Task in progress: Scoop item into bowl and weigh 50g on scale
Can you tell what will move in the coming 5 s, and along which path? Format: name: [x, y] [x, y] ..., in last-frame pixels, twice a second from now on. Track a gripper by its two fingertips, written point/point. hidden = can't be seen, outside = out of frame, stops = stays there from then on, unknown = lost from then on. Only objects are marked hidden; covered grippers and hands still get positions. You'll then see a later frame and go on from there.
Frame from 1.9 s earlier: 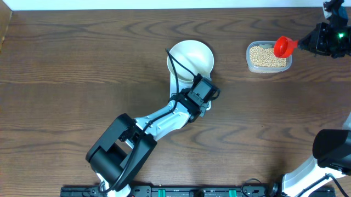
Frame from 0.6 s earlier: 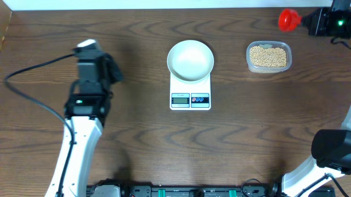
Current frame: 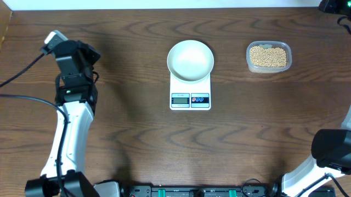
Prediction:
red measuring scoop: hidden [303, 13] [299, 24] [296, 31] [295, 33] stops
robot's left gripper: [80, 45]/[81, 44] [145, 66]/[146, 66] [179, 95]/[180, 95] [185, 101]/[185, 101] [188, 103]/[189, 103] [195, 101]/[196, 102] [195, 100]/[196, 100] stops
robot's right gripper: outside [312, 15]/[312, 15] [308, 23]/[308, 23] [306, 30]/[306, 30] [305, 32]/[305, 32] stops

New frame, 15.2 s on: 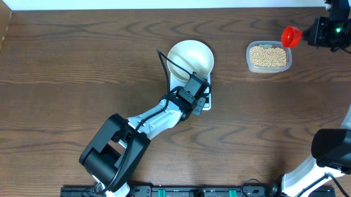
red measuring scoop: [295, 37] [295, 37] [295, 37] [295, 37] [295, 37] [295, 37] [295, 37] [295, 37] [295, 37] [297, 28] [302, 12]
robot's left gripper: [194, 97]/[194, 98] [194, 97]/[195, 97] [194, 96]/[195, 96] [195, 97]/[196, 97] [195, 97]/[196, 97] [194, 98]/[194, 98] [194, 98]/[195, 98] [193, 97]/[193, 97] [198, 90]/[199, 90] [125, 54]/[126, 54] [74, 46]/[74, 45]
robot's right gripper: [304, 35]/[304, 35] [304, 35]/[304, 35] [304, 35]/[304, 35] [304, 35]/[304, 35] [304, 35]/[304, 35] [304, 35]/[304, 35] [304, 35]/[304, 35] [304, 35]/[304, 35] [304, 35]/[304, 35] [307, 26]/[307, 26] [315, 5]/[315, 5]

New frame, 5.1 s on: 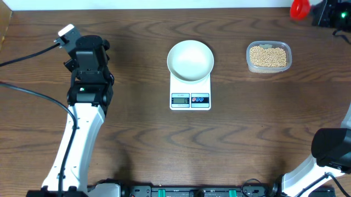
red measuring scoop: [303, 9] [293, 23] [286, 34] [291, 36] [287, 43] [282, 53] [284, 56] [282, 56] [278, 57] stops
robot's left gripper: [77, 46]/[78, 46] [101, 48]/[105, 47] [92, 55]/[121, 52] stops
robot's right gripper: [312, 11]/[312, 11] [300, 37]/[300, 37] [295, 32]/[295, 32] [300, 33]/[300, 33] [295, 39]/[295, 39] [283, 49]/[283, 49] [287, 50]/[287, 50] [281, 55]/[281, 55] [274, 58]/[274, 58] [278, 60]/[278, 60] [271, 63]/[271, 63]

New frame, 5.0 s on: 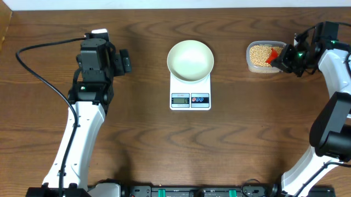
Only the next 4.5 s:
red measuring scoop: [275, 57] [274, 57] [271, 57] [270, 57] [274, 57] [276, 54] [278, 51] [277, 43] [262, 34] [231, 25]
robot's right gripper: [271, 63]/[271, 63] [277, 62]/[277, 62] [276, 62]/[276, 62] [273, 64]/[273, 64] [278, 63]/[278, 63] [284, 63]/[284, 63] [288, 61]/[288, 61] [288, 55]/[288, 55] [272, 47]/[272, 47] [242, 35]/[242, 35]

